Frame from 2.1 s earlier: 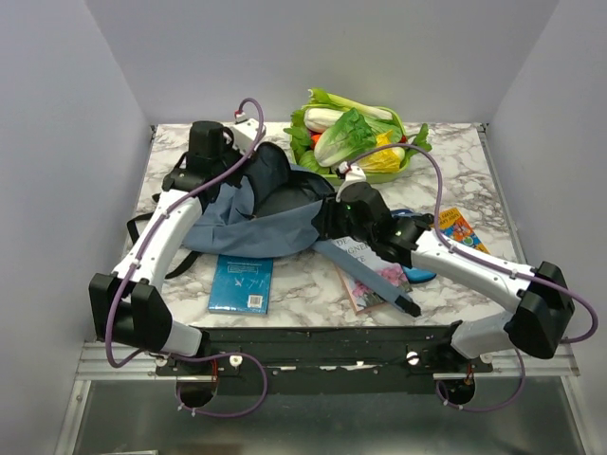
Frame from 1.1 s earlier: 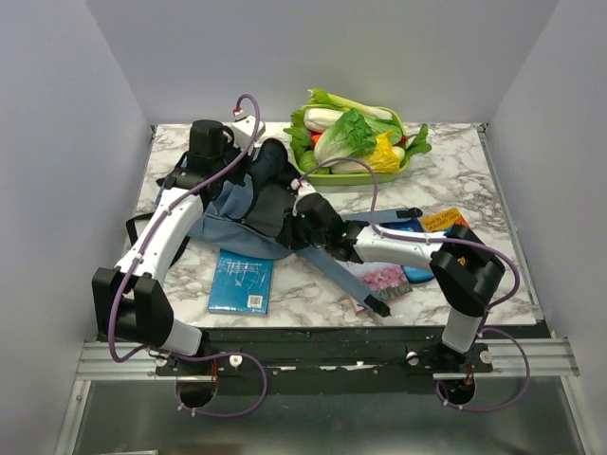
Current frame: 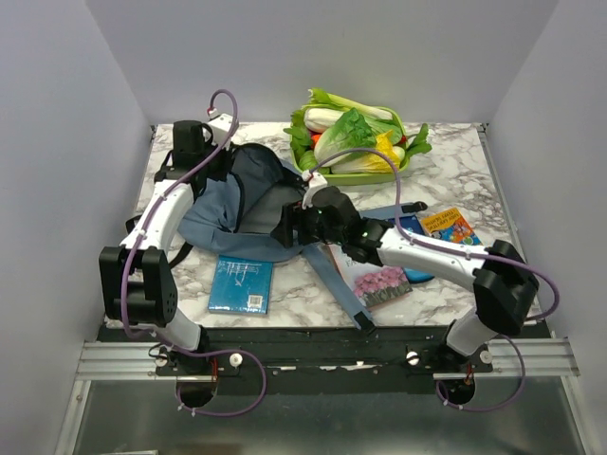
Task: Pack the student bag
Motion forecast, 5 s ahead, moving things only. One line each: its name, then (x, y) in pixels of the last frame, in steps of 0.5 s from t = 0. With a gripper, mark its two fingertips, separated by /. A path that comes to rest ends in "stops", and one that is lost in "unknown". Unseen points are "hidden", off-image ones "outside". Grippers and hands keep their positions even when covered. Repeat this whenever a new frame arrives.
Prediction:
teal book: (242, 280) (242, 280) (242, 280) (244, 278) (251, 275) (261, 271) (262, 271) (266, 270) (280, 271) (290, 273) (293, 273)
robot's left gripper: (223, 163)/(228, 165) (202, 167)/(216, 175) (204, 257)/(208, 261) (209, 270)/(215, 277) (217, 263)/(226, 272) (231, 260)/(236, 273) (232, 260)/(237, 273) (239, 258)/(244, 269) (258, 257)/(261, 269) (269, 260)/(271, 273) (282, 266)/(282, 278)
robot's right gripper: (272, 235)/(291, 227) (279, 285)/(293, 275) (273, 282)/(289, 275) (266, 270)/(284, 265) (264, 265)/(283, 262) (269, 263)/(289, 262) (268, 260)/(287, 260) (270, 259)/(288, 260) (286, 268)/(305, 268) (297, 266)/(317, 268) (312, 269)/(334, 272)

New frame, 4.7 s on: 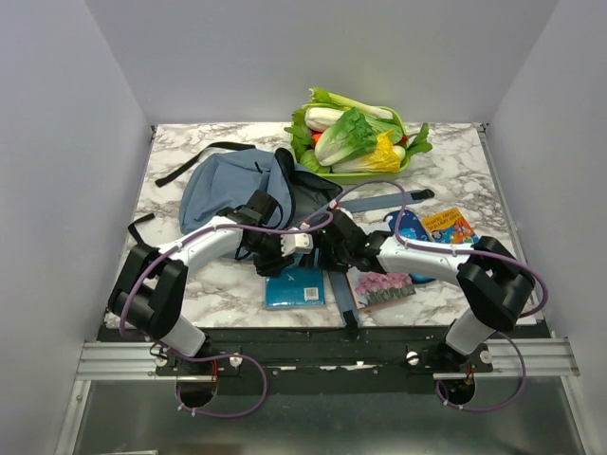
teal book: (293, 273) (293, 274) (292, 273) (291, 271) (290, 270) (291, 273) (294, 272) (301, 272) (313, 285) (329, 294) (335, 281)
robot's left gripper: (279, 263)/(280, 276) (268, 257)/(270, 269) (255, 260)/(257, 270) (256, 257)/(258, 267) (256, 260)/(259, 269) (258, 263)/(261, 271) (263, 264)/(267, 272) (277, 262)/(280, 270) (287, 213)/(294, 229) (274, 177)/(297, 197) (271, 178)/(295, 195)
robot's right gripper: (301, 264)/(323, 266) (310, 269)/(332, 271) (300, 260)/(321, 262) (296, 252)/(313, 257) (298, 248)/(310, 255) (303, 252)/(313, 258) (296, 248)/(303, 253) (299, 259)/(308, 259) (316, 285)/(321, 285) (329, 290)/(334, 289) (339, 285)/(344, 284)

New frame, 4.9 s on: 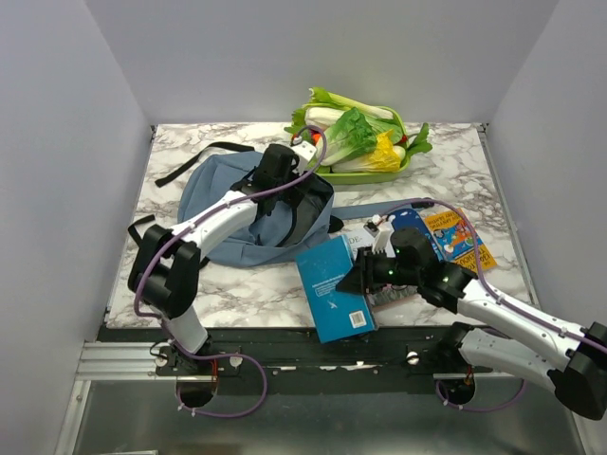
blue-grey backpack: (256, 209) (256, 210) (253, 216) (250, 222) (251, 228) (250, 232) stops
teal book: (335, 289) (340, 227) (325, 218) (301, 222) (276, 219) (259, 218) (257, 220) (261, 224) (264, 228) stops
white book with pink flowers: (378, 267) (379, 267) (379, 269) (379, 270) (379, 270) (379, 270) (379, 270) (379, 270) (379, 270) (372, 278) (369, 282)
robot's left gripper: (271, 174)/(296, 191) (277, 182)/(277, 182) (276, 190)/(276, 190) (282, 205)/(282, 205) (282, 209)/(282, 209) (269, 199)/(269, 199) (264, 198)/(264, 198) (264, 200)/(264, 200) stops
robot's right gripper: (336, 286)/(341, 285) (349, 238)/(355, 238) (326, 216)/(333, 219) (299, 217)/(305, 221) (278, 206)/(283, 211) (248, 212)/(258, 217) (290, 202)/(313, 208) (359, 220)/(386, 228) (378, 240)/(404, 249) (379, 257)/(399, 266) (372, 246)/(394, 255)

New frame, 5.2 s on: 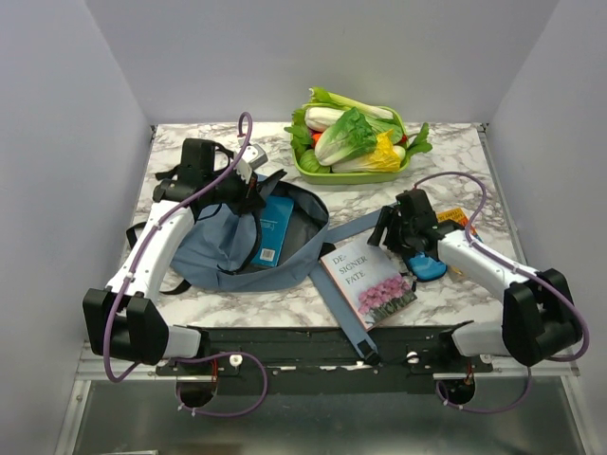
white book with pink flowers: (369, 282) (369, 282) (369, 283) (369, 283) (368, 285) (362, 287) (359, 288) (365, 266) (353, 240) (324, 221) (284, 216)
robot's right gripper: (371, 241)/(392, 248) (372, 237)/(380, 239) (375, 240)/(375, 240) (380, 243)/(381, 244) (383, 266)/(398, 272) (385, 277)/(391, 280) (385, 281)/(385, 281) (387, 250)/(387, 250) (374, 221)/(374, 221) (344, 202)/(344, 202) (301, 197)/(301, 197)

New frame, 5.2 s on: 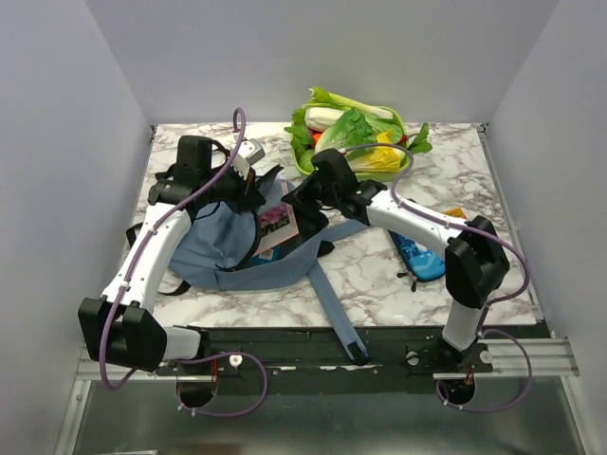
white book with pink flowers: (267, 218) (265, 230) stops
orange Treehouse book: (460, 242) (460, 242) (460, 242) (460, 242) (460, 242) (460, 242) (460, 242) (459, 242) (451, 240) (425, 239) (425, 239)
blue pencil case: (416, 245) (416, 245) (416, 245) (416, 245) (416, 245) (416, 245) (416, 245) (416, 245) (410, 249) (390, 265) (390, 265)
robot's right gripper: (286, 198)/(286, 198) (291, 216)/(304, 225) (331, 187)/(353, 202) (465, 204)/(478, 232) (485, 233)/(498, 261) (475, 248)/(490, 273) (463, 229)/(483, 250) (480, 218)/(499, 239) (465, 219)/(485, 235) (417, 212)/(442, 226) (421, 240)/(441, 264)

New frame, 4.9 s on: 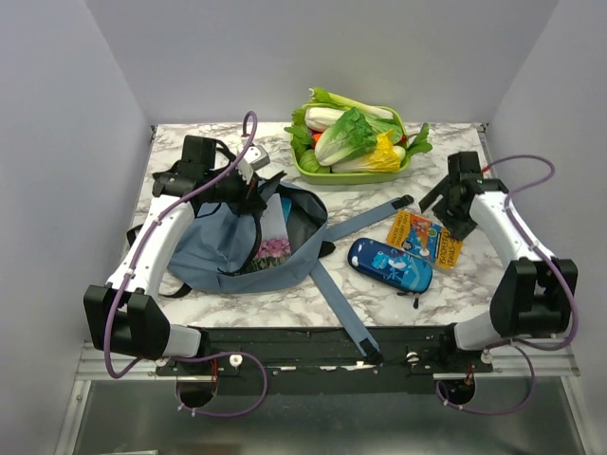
orange Treehouse book: (425, 239) (425, 237) (426, 234) (418, 226) (412, 220) (409, 207) (388, 177) (320, 210) (280, 209) (265, 224) (265, 224)
robot's right gripper: (425, 213)/(448, 235) (426, 244)/(441, 270) (428, 242)/(439, 269) (433, 238)/(437, 248) (433, 233)/(433, 234) (431, 209)/(432, 209) (412, 172)/(412, 173) (347, 196)/(347, 197) (292, 191)/(292, 192) (280, 212)/(285, 214) (303, 213)/(308, 215)

